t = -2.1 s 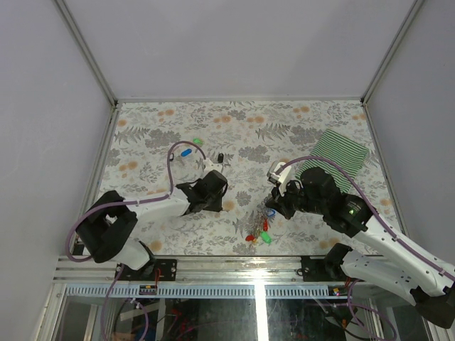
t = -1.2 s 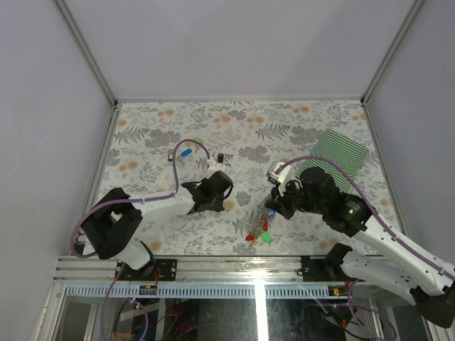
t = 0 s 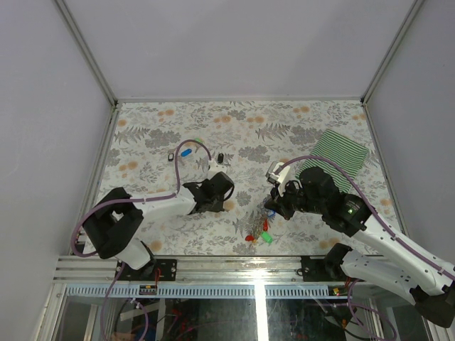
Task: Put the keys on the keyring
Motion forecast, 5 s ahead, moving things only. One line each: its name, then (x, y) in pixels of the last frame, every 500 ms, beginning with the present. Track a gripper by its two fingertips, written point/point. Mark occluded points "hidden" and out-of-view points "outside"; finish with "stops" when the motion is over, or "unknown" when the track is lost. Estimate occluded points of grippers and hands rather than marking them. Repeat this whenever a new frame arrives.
large metal keyring with colored tags: (259, 220) (257, 217) (251, 210) (254, 205) (252, 207) (250, 199) (248, 196) (248, 197) (247, 200) (241, 201) (237, 204)
small key with yellow tag: (225, 210) (229, 198) (232, 184) (234, 179) (233, 180) (232, 182) (236, 187) (243, 192) (239, 190) (234, 188) (232, 185)
robot's left gripper: (218, 205)/(218, 205) (233, 188)/(233, 188) (231, 178)/(231, 178) (233, 174)/(233, 174) (232, 175)/(232, 175) (232, 177)/(232, 177) (235, 181)/(235, 181) (243, 186)/(243, 186) (240, 185)/(240, 185) (232, 181)/(232, 181) (232, 181)/(232, 181)
robot's right gripper: (265, 205)/(265, 205) (263, 198)/(263, 198) (255, 196)/(255, 196) (257, 193)/(257, 193) (258, 191)/(258, 191) (253, 186)/(253, 186) (251, 178)/(251, 178) (254, 178)/(254, 178) (253, 186)/(253, 186) (243, 188)/(243, 188) (239, 185)/(239, 185)

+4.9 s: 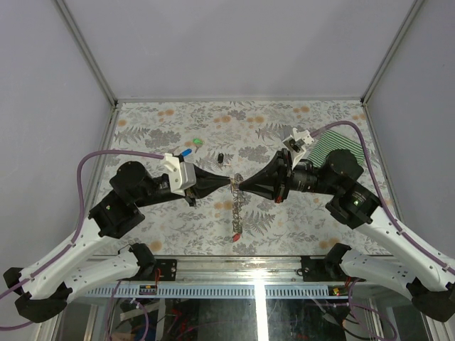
large metal keyring with colored tags: (237, 204) (235, 202) (237, 199) (237, 199) (237, 197) (239, 195) (238, 197) (239, 197) (238, 197) (238, 195) (238, 192)
robot's right gripper: (240, 185)/(240, 185) (238, 182)/(238, 182) (239, 180)/(239, 180) (239, 178)/(239, 178) (239, 175)/(239, 175) (241, 175)/(241, 175) (241, 176)/(241, 176) (239, 177)/(239, 177) (239, 177)/(239, 177) (240, 174)/(240, 174) (240, 170)/(240, 170)

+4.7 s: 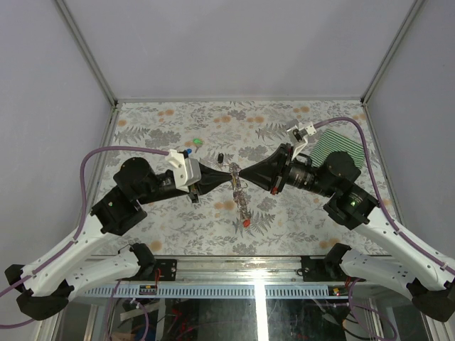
large metal keyring with colored tags: (239, 193) (238, 191) (240, 191) (243, 192) (244, 194) (246, 195) (246, 197) (243, 199) (240, 203) (237, 208) (233, 210)
small key with yellow tag: (234, 183) (235, 183) (239, 185) (242, 186) (243, 187) (245, 187) (246, 188) (242, 192) (235, 198) (230, 202) (230, 202)
robot's left gripper: (234, 178)/(234, 178) (236, 177)/(236, 179) (231, 171)/(232, 177) (237, 170)/(238, 175) (242, 172)/(243, 178) (244, 174)/(245, 178) (248, 177)/(248, 177) (244, 181)/(244, 181) (240, 187)/(240, 187) (234, 194)/(234, 194) (234, 194)/(234, 194)
robot's right gripper: (240, 172)/(240, 172) (240, 169)/(240, 169) (246, 169)/(246, 169) (248, 173)/(248, 173) (248, 174)/(248, 174) (248, 175)/(248, 175) (250, 175)/(250, 175) (261, 181)/(262, 174) (256, 189)/(257, 182) (244, 194)/(244, 188) (237, 195)/(236, 189)

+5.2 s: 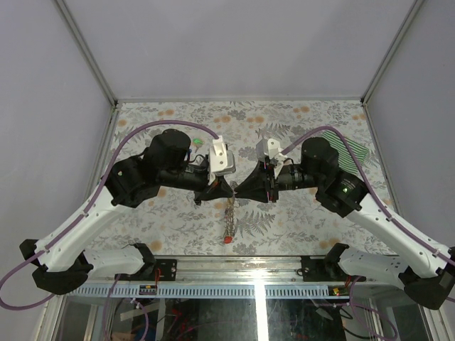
large metal keyring with colored tags: (231, 211) (237, 207) (239, 209) (240, 211) (242, 212) (243, 211) (242, 210) (243, 206) (240, 203) (244, 205) (249, 208)
small key with yellow tag: (230, 202) (230, 202) (233, 202) (236, 203) (238, 203) (238, 201) (239, 200) (239, 195) (241, 193) (243, 194) (245, 195)
robot's left gripper: (234, 194)/(234, 194) (234, 193)/(234, 193) (230, 188)/(231, 193) (233, 189)/(234, 197) (236, 191)/(236, 198) (237, 196)/(237, 196) (238, 195)/(238, 195) (240, 192)/(240, 192) (236, 187)/(236, 192) (240, 181)/(241, 187) (244, 182)/(244, 188)
robot's right gripper: (235, 195)/(235, 190) (234, 193)/(234, 193) (238, 196)/(238, 196) (241, 194)/(241, 194) (241, 194)/(241, 194) (242, 193)/(242, 193) (242, 191)/(242, 191) (242, 184)/(242, 184) (246, 182)/(246, 182) (248, 184)/(248, 184) (247, 186)/(247, 186)

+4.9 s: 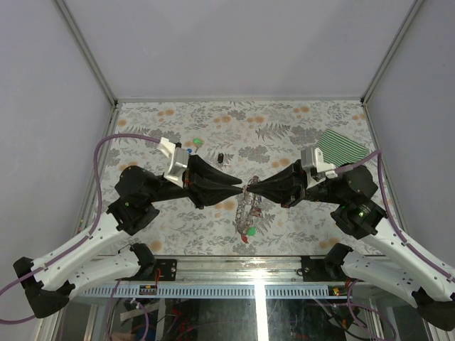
large metal keyring with colored tags: (248, 207) (249, 208) (248, 207) (246, 202) (239, 205) (233, 209) (234, 209) (233, 209) (232, 210) (237, 209) (238, 211)
small key with yellow tag: (245, 195) (246, 196) (247, 197) (242, 195) (234, 197) (227, 200) (228, 201) (229, 202) (229, 202) (233, 202) (236, 202)
robot's left gripper: (243, 182)/(243, 188) (247, 185)/(247, 190) (248, 189)/(248, 189) (244, 182)/(244, 182) (234, 187)/(234, 187) (229, 192)/(229, 192) (230, 193)/(230, 193) (230, 194)/(230, 194) (230, 194)/(230, 194) (225, 192)/(226, 198) (234, 188)/(235, 196)
robot's right gripper: (247, 186)/(247, 186) (248, 187)/(248, 187) (248, 187)/(248, 187) (261, 187)/(262, 180) (249, 189)/(250, 180) (239, 196)/(239, 188) (233, 195)/(233, 187) (231, 194)/(231, 189) (231, 193)/(231, 193) (237, 193)/(237, 193) (240, 192)/(240, 192)

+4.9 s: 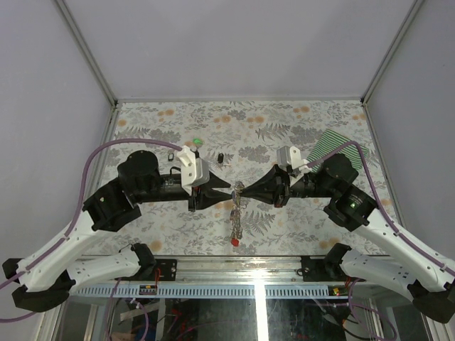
large metal keyring with colored tags: (237, 211) (242, 210) (243, 210) (241, 211) (244, 207) (246, 204) (247, 201) (248, 202) (249, 205) stops
small key with yellow tag: (235, 202) (238, 201) (240, 201) (240, 201) (242, 198) (243, 195) (245, 191) (246, 190) (247, 195) stops
robot's left gripper: (233, 189)/(234, 196) (237, 189)/(238, 197) (240, 193)/(240, 196) (240, 196)/(240, 196) (241, 194)/(241, 194) (243, 192)/(243, 192) (244, 190)/(244, 191) (242, 190)/(242, 195) (247, 185)/(247, 191) (250, 187)/(250, 192) (250, 190)/(250, 190)
robot's right gripper: (240, 192)/(240, 192) (241, 192)/(241, 192) (243, 192)/(243, 192) (244, 192)/(244, 192) (245, 188)/(245, 188) (245, 182)/(245, 182) (247, 179)/(247, 179) (252, 180)/(252, 180) (251, 185)/(251, 185) stops

